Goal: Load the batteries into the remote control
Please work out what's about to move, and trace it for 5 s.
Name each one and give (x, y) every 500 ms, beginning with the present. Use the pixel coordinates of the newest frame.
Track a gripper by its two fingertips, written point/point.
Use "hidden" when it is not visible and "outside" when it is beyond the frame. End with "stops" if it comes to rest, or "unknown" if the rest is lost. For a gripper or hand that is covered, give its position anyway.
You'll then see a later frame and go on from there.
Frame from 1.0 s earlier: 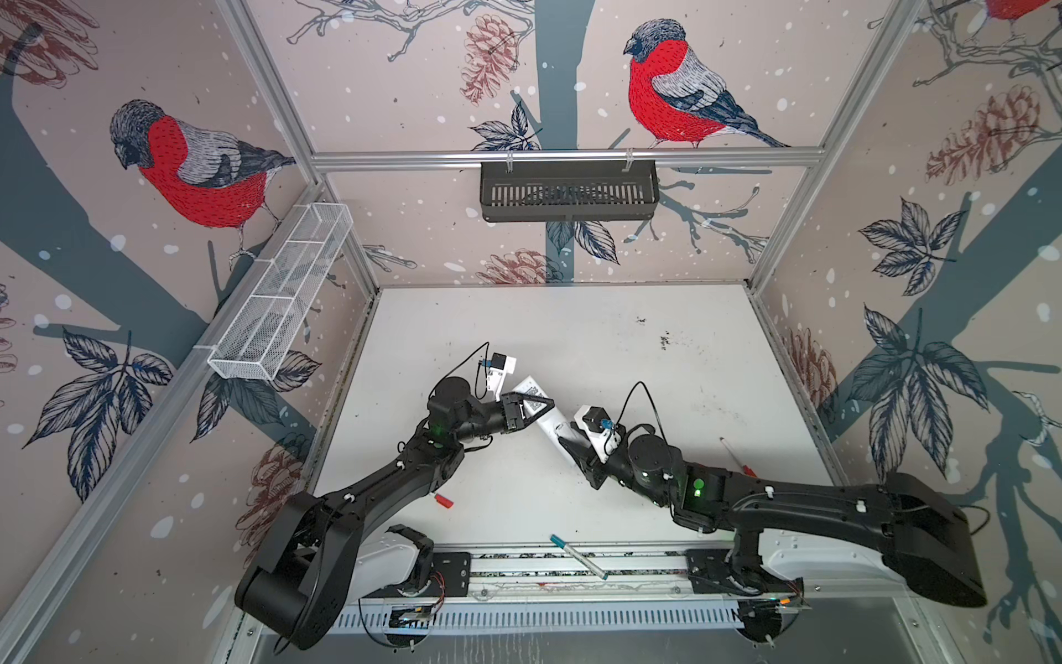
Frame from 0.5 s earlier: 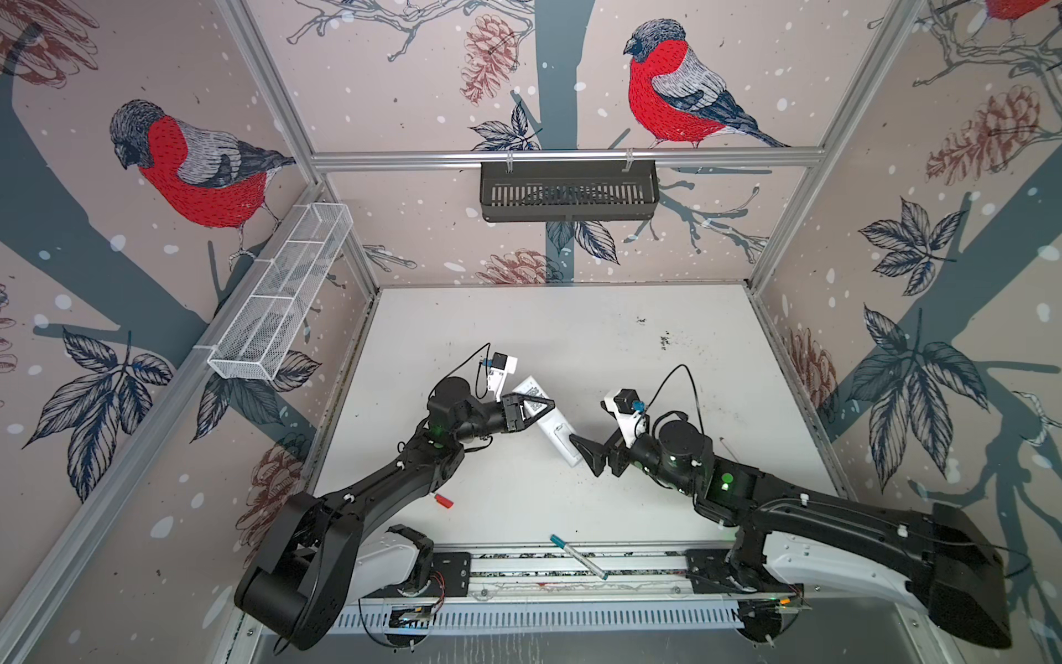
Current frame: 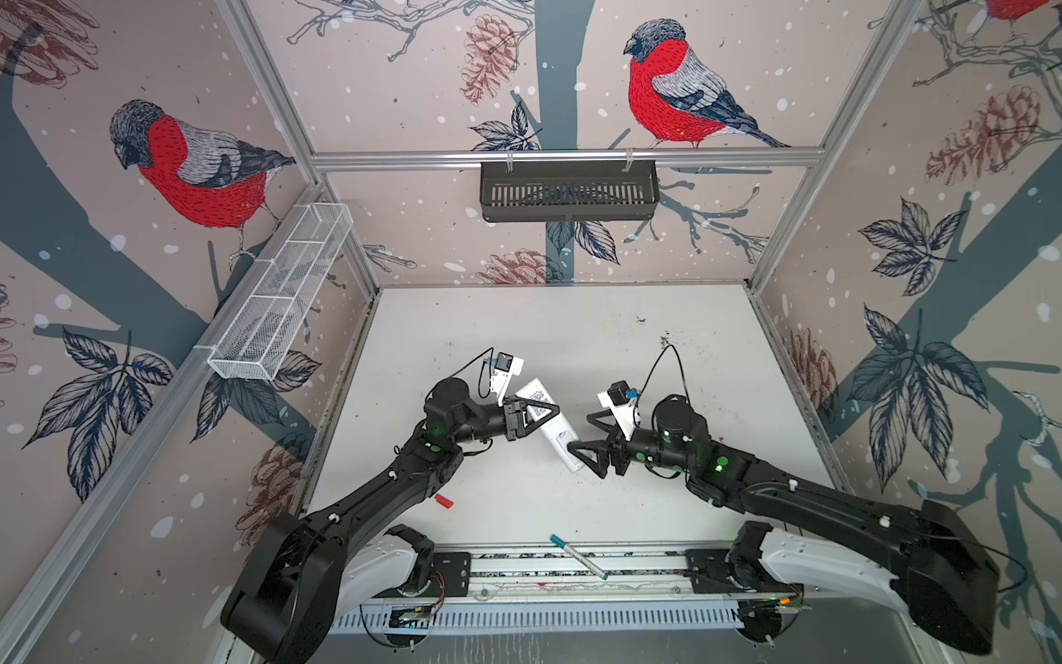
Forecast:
white remote control: (553, 425) (553, 425) (553, 428) (558, 433) (563, 421) (583, 404) (600, 413) hidden (587, 433) stops
robot's left gripper: (556, 408)/(558, 409) (557, 408)/(560, 410) (560, 411)/(562, 414) (566, 417)/(567, 421) (564, 407)/(571, 423) (526, 386)/(547, 394) (525, 392)/(546, 398) (528, 396)/(547, 400) (527, 395)/(547, 399) (522, 396)/(545, 399) (472, 366)/(512, 368)
robot's right gripper: (569, 446)/(587, 419) (566, 449)/(573, 433) (565, 453)/(568, 440) (564, 462)/(563, 453) (568, 450)/(568, 443) (587, 418)/(594, 414) (604, 432)/(614, 431) (597, 450)/(608, 448) (579, 449)/(604, 445) (568, 435)/(606, 428) (628, 386)/(671, 380)

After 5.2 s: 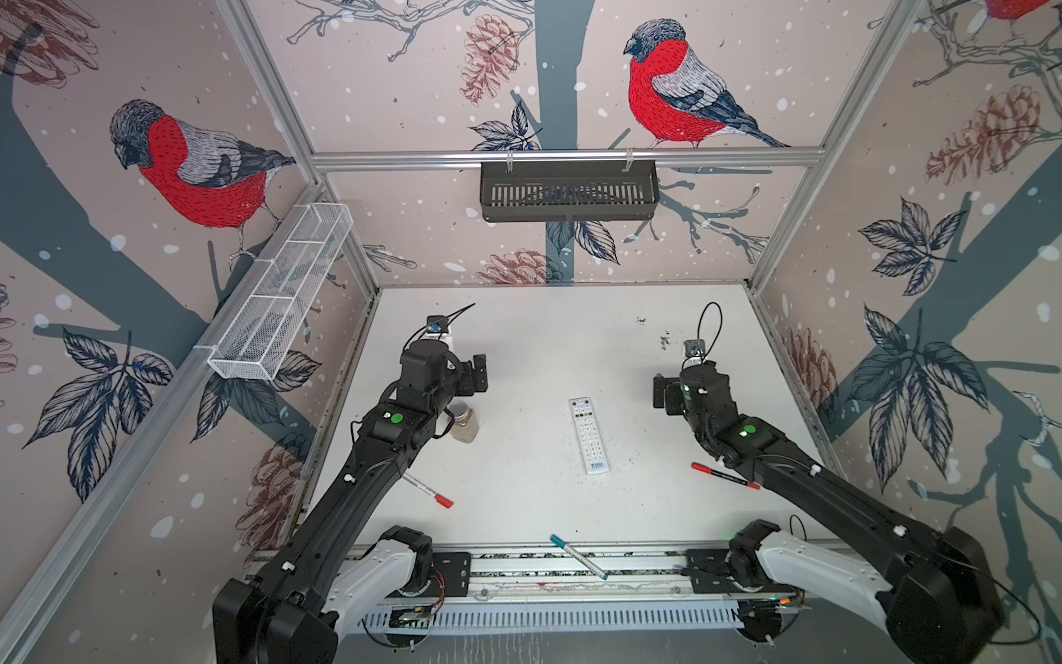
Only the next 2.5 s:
robot's left gripper: (440, 358)/(484, 357) (371, 375)/(414, 362) (388, 388)/(427, 375) (397, 383)/(437, 373) stops
robot's right gripper: (657, 377)/(703, 375) (711, 371)/(758, 380) (703, 375)/(748, 380) (695, 375)/(739, 377) (696, 368)/(739, 373) (699, 366)/(742, 372)

